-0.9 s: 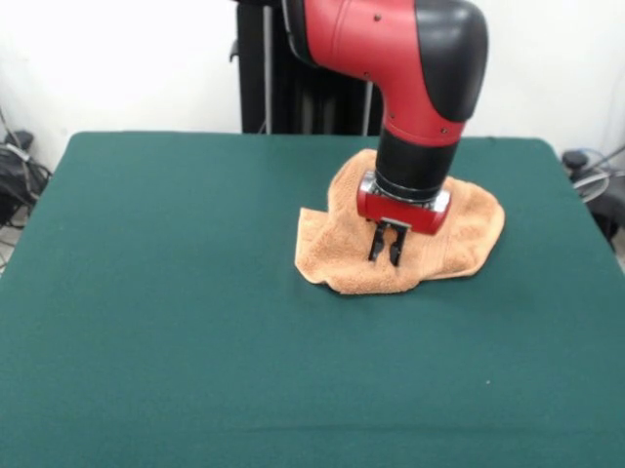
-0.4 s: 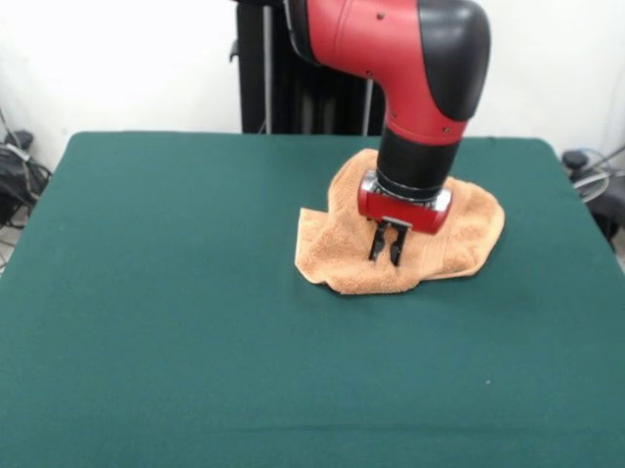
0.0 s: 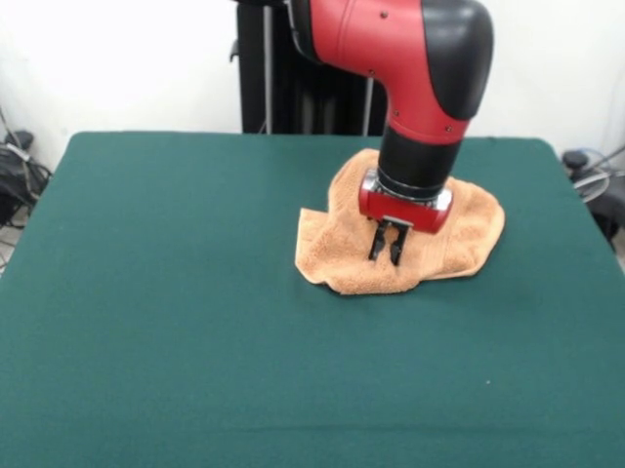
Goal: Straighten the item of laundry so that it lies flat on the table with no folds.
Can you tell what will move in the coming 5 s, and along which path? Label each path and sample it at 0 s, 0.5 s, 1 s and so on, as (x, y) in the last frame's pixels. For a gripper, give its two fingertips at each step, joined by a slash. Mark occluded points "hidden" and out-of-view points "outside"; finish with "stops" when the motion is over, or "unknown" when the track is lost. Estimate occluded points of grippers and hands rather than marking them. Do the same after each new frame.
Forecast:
orange towel: (398, 225) (396, 224) (396, 221) (400, 215) (406, 210) (410, 207) (412, 203) (412, 195) (409, 186) (408, 181) (412, 179)
gripper: (386, 263)/(384, 263) (383, 259)/(380, 258) (381, 251)/(379, 250) (386, 232)/(384, 231) (400, 205)/(398, 205) (408, 192)/(406, 191) (414, 182)/(411, 181) (413, 166)/(410, 165) (400, 147)/(397, 146) (401, 145)/(398, 145) (405, 142)/(402, 141)

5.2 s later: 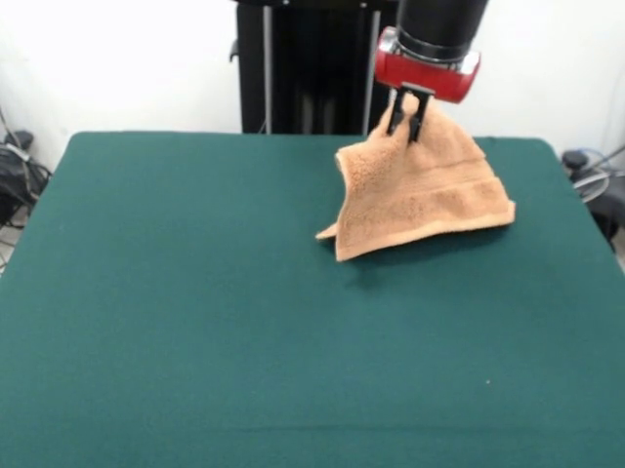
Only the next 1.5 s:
orange towel: (414, 177) (429, 179) (443, 187) (451, 192)
gripper: (409, 139)/(406, 138) (418, 135)/(416, 135) (429, 136)/(427, 135) (449, 136)/(446, 135)

